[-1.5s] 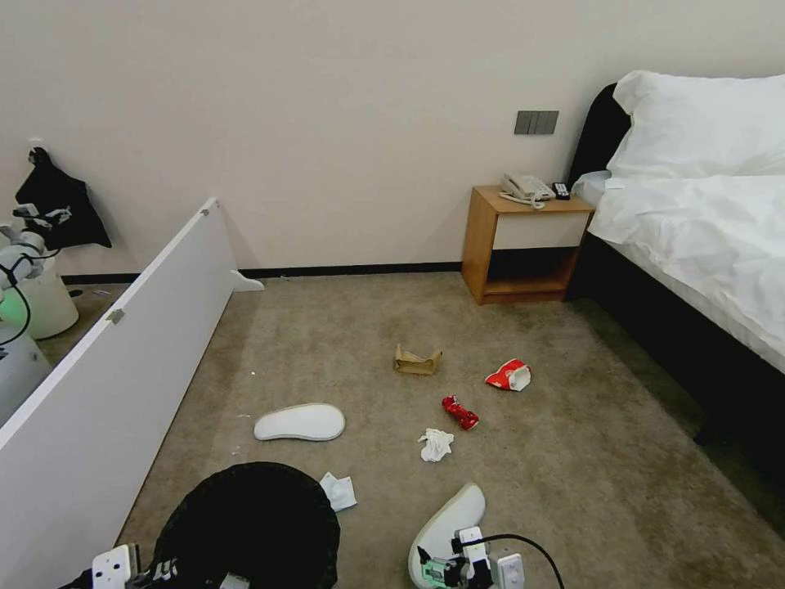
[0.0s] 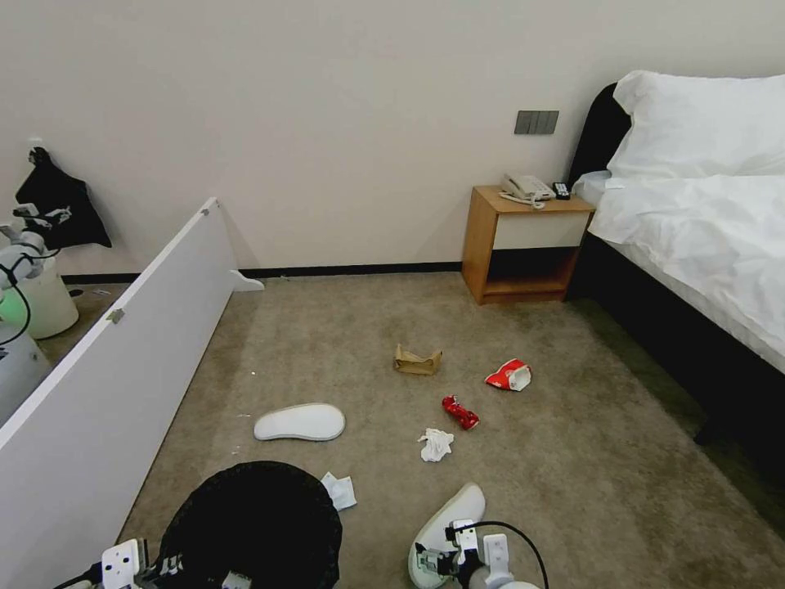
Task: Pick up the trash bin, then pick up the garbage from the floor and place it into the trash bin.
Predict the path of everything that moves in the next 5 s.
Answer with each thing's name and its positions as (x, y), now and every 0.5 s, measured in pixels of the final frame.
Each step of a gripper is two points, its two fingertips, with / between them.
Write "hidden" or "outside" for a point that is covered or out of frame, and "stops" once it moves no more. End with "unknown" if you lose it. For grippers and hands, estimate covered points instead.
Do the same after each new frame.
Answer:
trash bin with black liner: (249, 540) (248, 539) (247, 539) (246, 539) (245, 538) (244, 538) (244, 537) (245, 537) (251, 534) (265, 526) (279, 518)
white slipper: (445, 536) (445, 536) (445, 536) (445, 536) (445, 536) (445, 536) (448, 537) (453, 537) (460, 512) (468, 448) (477, 385)
robot's left gripper: (177, 550)/(180, 549) (175, 550)/(178, 549) (173, 550)/(176, 549) (173, 551)/(176, 549) (173, 550)/(176, 549) (171, 550)/(174, 549) (172, 549)/(174, 547) (172, 549)/(175, 548) (172, 549)/(175, 547) (187, 541)/(190, 540) (211, 515)/(214, 514)
robot's right gripper: (462, 543)/(417, 548) (453, 534)/(409, 537) (455, 539)/(411, 538) (458, 537)/(415, 534) (459, 536)/(416, 532) (457, 539)/(414, 533) (452, 539)/(423, 535) (442, 537)/(438, 537) (442, 538)/(442, 538) (486, 490)/(486, 490) (499, 404)/(499, 404)

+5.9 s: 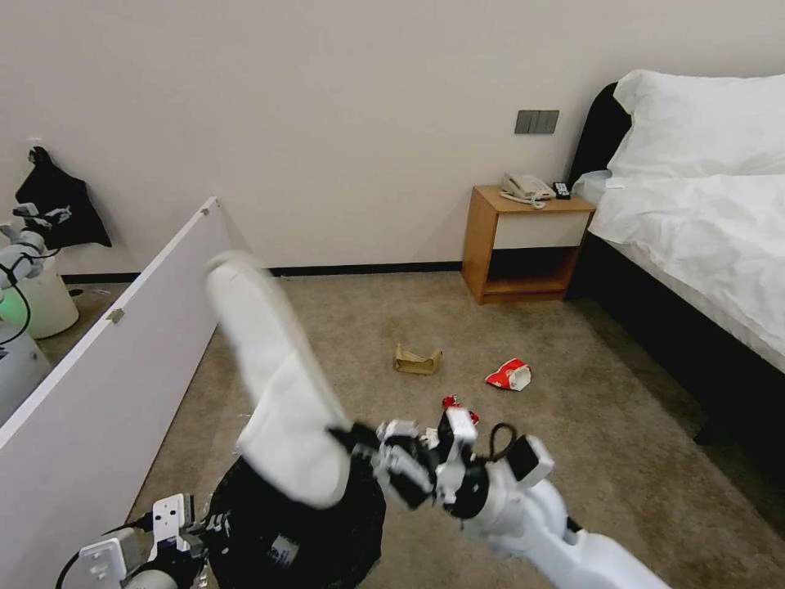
trash bin with black liner: (294, 518) (300, 518) (303, 519) (304, 521) (304, 519) (300, 517) (288, 516) (276, 516) (245, 514) (203, 513) (199, 515)
white slipper: (280, 387) (260, 448) (266, 460) (287, 445) (291, 455) (276, 487) (269, 514) (262, 541) (235, 553) (194, 553) (190, 554)
robot's left gripper: (227, 508)/(230, 507) (233, 511)/(236, 510) (235, 517)/(237, 516) (235, 516)/(237, 515) (234, 513)/(236, 512) (235, 511)/(237, 511) (236, 513)/(239, 513) (213, 514)/(215, 513) (173, 514)/(175, 513) (125, 520)/(128, 518) (114, 521)/(117, 519)
robot's right gripper: (333, 433)/(333, 433) (307, 505)/(308, 505) (321, 487)/(321, 487) (336, 474)/(336, 474) (344, 479)/(344, 479) (343, 463)/(344, 496) (347, 449)/(349, 523) (392, 388)/(381, 445) (446, 375)/(413, 402) (491, 395)/(446, 411) (575, 422)/(519, 431)

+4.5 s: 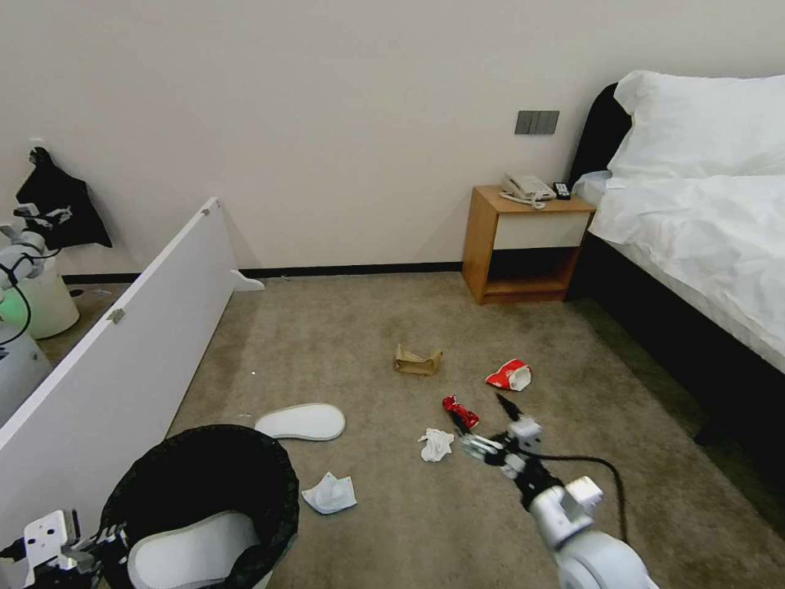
light blue face mask: (330, 493) (330, 493) (330, 493) (330, 493) (330, 493) (330, 493) (330, 493) (328, 506) (326, 526) (324, 546) (324, 553)
crumpled white tissue: (435, 444) (435, 444) (435, 444) (435, 444) (435, 444) (435, 444) (435, 444) (437, 454) (438, 470) (440, 485) (443, 492)
robot's left gripper: (123, 521)/(126, 519) (114, 521)/(117, 519) (128, 518)/(131, 517) (130, 524)/(133, 523) (132, 522)/(135, 521) (137, 509)/(139, 508) (127, 518)/(130, 517) (133, 521)/(136, 520) (136, 518)/(138, 517) stops
robot's right gripper: (500, 400)/(454, 414) (575, 422)/(519, 431) (618, 445)/(555, 455) (618, 453)/(556, 463) (611, 458)/(550, 468) (604, 461)/(545, 471) (598, 465)/(540, 476) stops

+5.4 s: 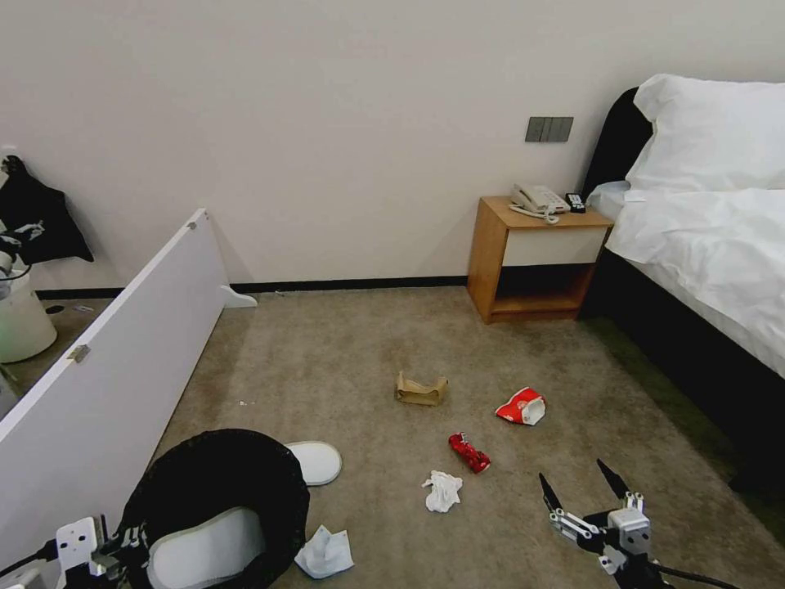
trash bin with black liner: (216, 517) (217, 515) (221, 515) (221, 514) (223, 512) (226, 514) (242, 517) (254, 513) stops
white slipper: (206, 550) (208, 549) (212, 550) (213, 547) (217, 545) (219, 549) (233, 554) (244, 551) stops
light blue face mask: (325, 553) (328, 552) (364, 544) (422, 544) (450, 549) stops
crumpled white tissue: (443, 492) (446, 492) (488, 502) (556, 536) (595, 558) stops
robot's left gripper: (142, 516)/(144, 515) (144, 516)/(147, 515) (148, 516)/(151, 515) (149, 515)/(151, 514) (150, 513)/(152, 512) (151, 514)/(154, 513) (173, 518)/(176, 517) (182, 514)/(184, 513) stops
robot's right gripper: (601, 467)/(543, 480) (601, 467)/(543, 479) (601, 465)/(543, 478) (601, 464)/(543, 477) (601, 464)/(543, 477) (599, 465)/(542, 478) (577, 464)/(523, 480) (522, 465)/(475, 486) (479, 496)/(438, 518) (481, 535)/(441, 554) (481, 538)/(441, 553)

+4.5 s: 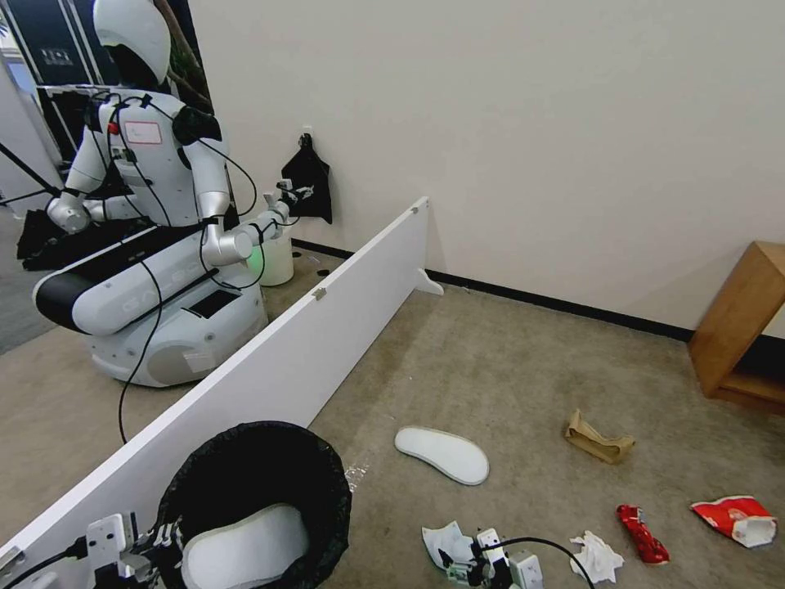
trash bin with black liner: (254, 509) (253, 509) (253, 509) (254, 509) (255, 509) (260, 510) (271, 510) stops
white slipper: (244, 547) (244, 548) (243, 548) (244, 548) (245, 547) (248, 551) (259, 551) (259, 555) stops
light blue face mask: (450, 549) (450, 549) (450, 549) (453, 550) (457, 552) (465, 549) (460, 414) (370, 382) (272, 416) (263, 463) (275, 477)
robot's left gripper: (179, 511)/(182, 510) (179, 512)/(182, 511) (177, 512)/(180, 511) (178, 512)/(180, 511) (179, 512)/(182, 511) (184, 512)/(186, 511) (196, 507)/(198, 506) stops
robot's right gripper: (481, 535)/(441, 554) (481, 538)/(441, 553) (468, 528)/(429, 542) (460, 546)/(439, 552) (458, 557)/(458, 557) (467, 554)/(467, 554) (467, 432)/(467, 432) (364, 359)/(364, 360) (267, 426)/(267, 427) (271, 475)/(270, 476) (285, 460)/(279, 495)

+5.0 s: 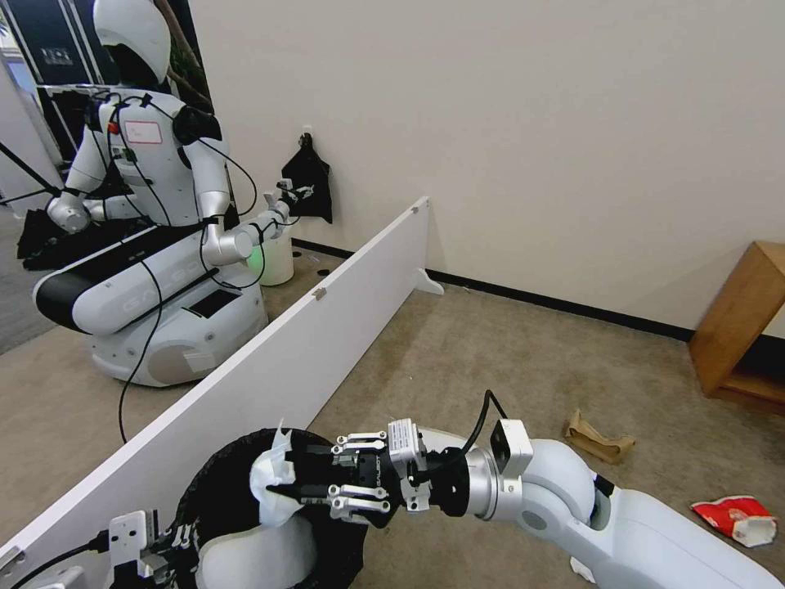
light blue face mask: (275, 477) (291, 487) (303, 546) (306, 548) (308, 550) (310, 551) (307, 549) stops
robot's right gripper: (285, 460)/(279, 495) (292, 443)/(279, 538) (307, 445)/(297, 548) (438, 365)/(403, 409) (582, 411)/(531, 432) (652, 482)/(589, 490) (668, 527)/(604, 529) (689, 561)/(625, 555) (670, 587)/(613, 575) (627, 587)/(577, 575) (623, 577)/(574, 562)

